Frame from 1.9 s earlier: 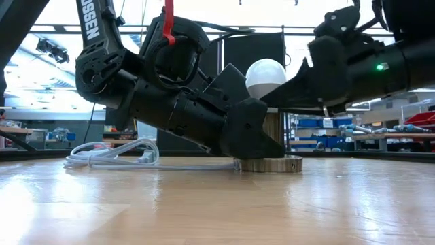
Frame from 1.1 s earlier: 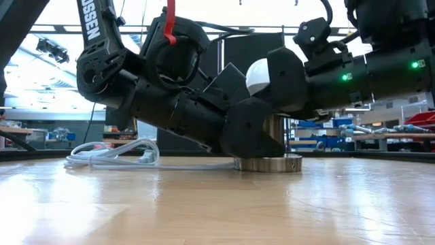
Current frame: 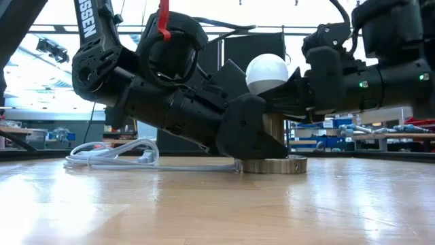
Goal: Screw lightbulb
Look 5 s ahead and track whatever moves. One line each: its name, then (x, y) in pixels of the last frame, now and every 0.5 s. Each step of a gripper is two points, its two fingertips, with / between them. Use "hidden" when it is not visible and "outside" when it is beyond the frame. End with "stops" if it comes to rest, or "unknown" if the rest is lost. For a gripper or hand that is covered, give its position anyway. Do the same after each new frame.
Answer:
robot's right gripper: (250, 104)/(252, 108) (259, 105)/(250, 109) (269, 98)/(252, 104) (267, 95)/(246, 105) (255, 110)/(237, 126) (295, 107)/(284, 116) (294, 104)/(291, 110) (268, 105)/(270, 108) (295, 113)/(302, 114) (281, 110)/(281, 115) (273, 110)/(276, 112)

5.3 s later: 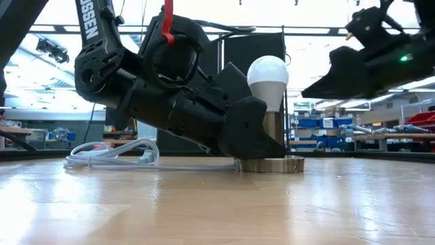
white light bulb: (269, 84) (269, 84) (269, 84) (268, 85) (267, 84) (268, 84) (268, 84) (272, 80) (269, 79) (267, 81) (275, 76)
robot's right gripper: (302, 95)/(313, 94) (286, 113)/(286, 118) (273, 102)/(272, 106) (273, 113)/(275, 115) (305, 113)/(306, 114) (276, 111)/(277, 114) (270, 110)/(271, 112) (310, 113)/(315, 113) (292, 111)/(293, 112) (277, 105)/(273, 99) (255, 110)/(255, 104)

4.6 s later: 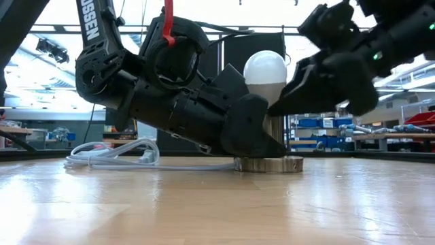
white light bulb: (267, 81) (277, 75) (286, 70) (296, 64) (326, 91) (345, 125) (352, 139) (357, 146) (359, 149) (355, 150) (360, 150)
robot's left gripper: (270, 149)/(285, 149) (269, 151)/(284, 151) (269, 151)/(283, 152) (266, 146)/(285, 149) (260, 129)/(282, 133) (240, 116)/(258, 116) (227, 119)/(242, 123) (228, 118)/(243, 122) (229, 118)/(244, 121) (229, 117)/(244, 120) (225, 54)/(234, 43)
robot's right gripper: (272, 111)/(269, 105) (254, 106)/(255, 100) (257, 101)/(258, 97) (287, 90)/(288, 87) (319, 112)/(320, 110) (350, 149)/(354, 149) (362, 157)/(367, 160) (371, 163)/(377, 168) (374, 153)/(383, 158) (386, 114)/(393, 120) outside/(334, 6)

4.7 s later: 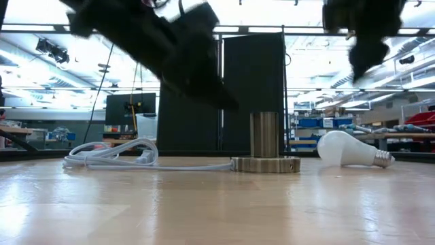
white light bulb: (351, 150) (365, 149) (379, 149) (408, 149) (434, 149) hidden (434, 149) stops
robot's left gripper: (228, 106)/(242, 107) outside outside (133, 7)/outside (110, 59)/(73, 36) (115, 59)/(83, 36) (114, 61)/(82, 39) (106, 64)/(74, 45) (94, 77)/(59, 61) (99, 51)/(70, 29) (109, 58)/(89, 39)
robot's right gripper: (361, 71)/(360, 87) outside outside outside outside/(383, 10) outside/(383, 10) (428, 25)/(379, 44) (433, 76)/(384, 85) (431, 48)/(382, 64) (372, 17)/(350, 38) (340, 41)/(334, 55)

